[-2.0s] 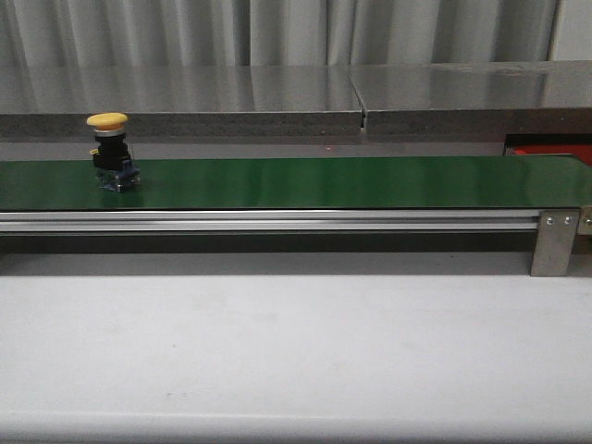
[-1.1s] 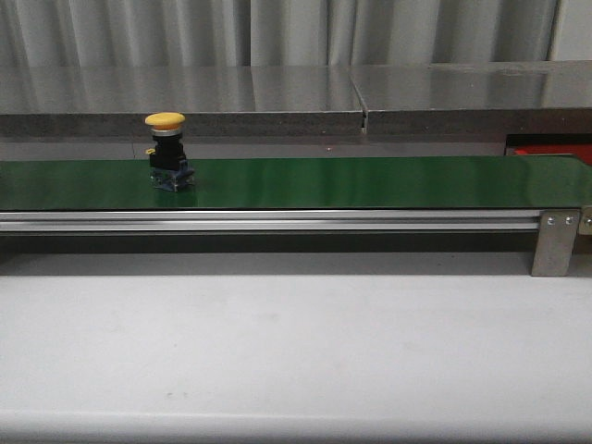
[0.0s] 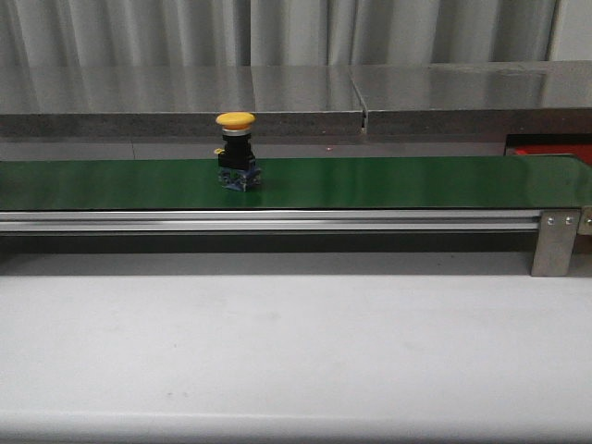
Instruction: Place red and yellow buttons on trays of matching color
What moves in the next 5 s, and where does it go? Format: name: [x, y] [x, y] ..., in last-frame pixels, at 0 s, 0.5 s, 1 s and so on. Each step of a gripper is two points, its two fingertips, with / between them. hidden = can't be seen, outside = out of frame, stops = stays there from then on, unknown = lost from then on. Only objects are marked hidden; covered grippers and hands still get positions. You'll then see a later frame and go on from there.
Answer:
yellow push button: [238, 152] [269, 152] [300, 152] [330, 151] [360, 151] [391, 150] [421, 150] [451, 150] [498, 137] [540, 120] hidden
red push button: hidden [2, 159] [18, 152] [45, 151] [73, 151] [102, 151] [131, 151] [159, 150] [188, 150] [217, 150] [247, 150]
robot's right gripper: outside outside outside outside outside [543, 41]/outside [460, 103]/[508, 109] [439, 120]/[481, 123] [443, 136]/[468, 138] outside outside

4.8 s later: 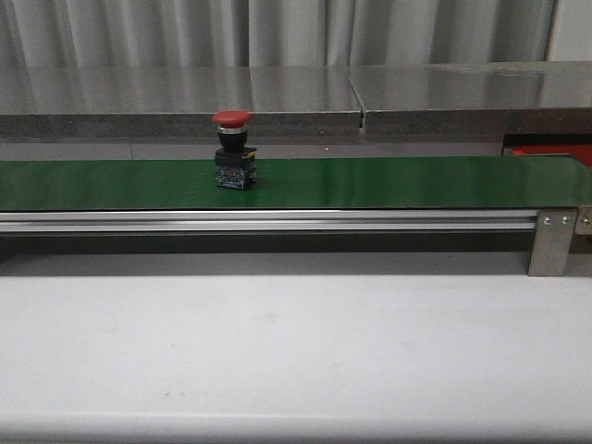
red push button: [235, 150] [265, 150] [295, 149] [325, 148] [355, 148] [385, 148] [445, 126] [529, 83] hidden hidden hidden
robot's right gripper: outside outside outside outside [489, 77]/[539, 85] [382, 127]/[424, 130] [383, 138]/[407, 139] [541, 52]/[568, 56] outside outside outside

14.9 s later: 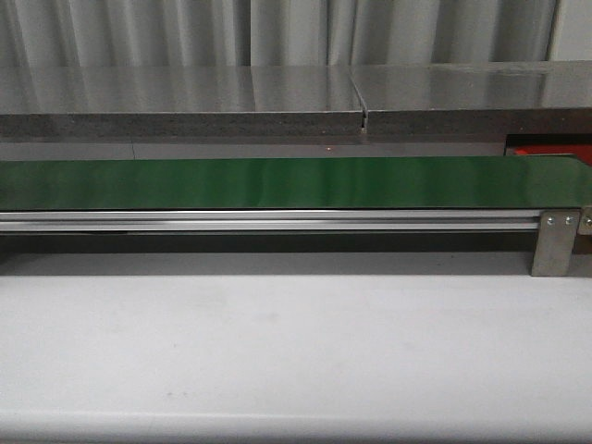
red push button: hidden hidden hidden [6, 159] [26, 154] [57, 154] [91, 153] [125, 153] [154, 153] [183, 153] [215, 153]

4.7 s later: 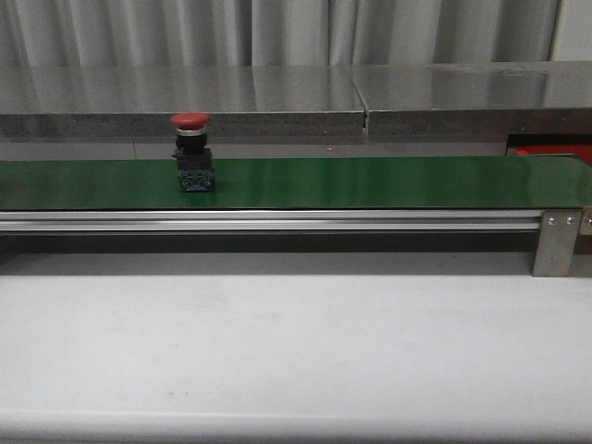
red push button: [193, 153] [226, 153] [258, 153] [290, 152] [321, 152] [353, 152] [386, 151] [419, 150] [452, 150] [486, 150] [521, 141]
yellow push button: hidden hidden [24, 150] [40, 149] [69, 149] [98, 149] [129, 148] [160, 148] [190, 148] [220, 147] [251, 147]
robot's right gripper: outside outside outside outside outside outside outside outside [572, 92]/outside [495, 115]/[545, 113] [479, 136]/[508, 135]

